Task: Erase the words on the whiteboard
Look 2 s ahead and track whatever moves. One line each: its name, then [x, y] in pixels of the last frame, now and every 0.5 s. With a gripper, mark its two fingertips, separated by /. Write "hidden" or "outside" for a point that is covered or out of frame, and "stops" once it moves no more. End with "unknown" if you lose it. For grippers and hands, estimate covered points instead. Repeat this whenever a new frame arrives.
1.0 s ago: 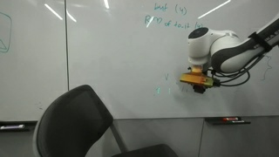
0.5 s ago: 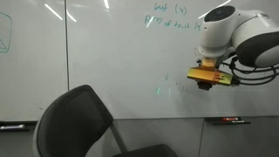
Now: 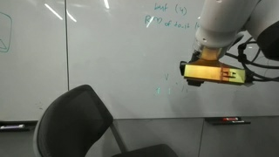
gripper: [201, 80]/[187, 79] [172, 112]/[158, 114] [153, 141]/[141, 148] [161, 144]/[154, 154] outside

